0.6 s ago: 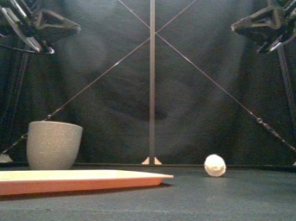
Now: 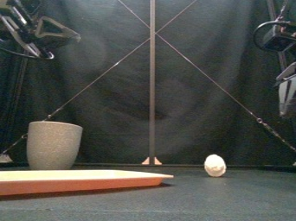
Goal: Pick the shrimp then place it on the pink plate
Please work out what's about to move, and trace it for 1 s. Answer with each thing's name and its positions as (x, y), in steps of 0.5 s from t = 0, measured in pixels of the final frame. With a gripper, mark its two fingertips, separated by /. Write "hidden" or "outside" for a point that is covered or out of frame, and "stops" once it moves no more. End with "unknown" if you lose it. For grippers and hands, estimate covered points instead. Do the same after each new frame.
right gripper: (283, 117)/(281, 115) (294, 131)/(290, 126) outside

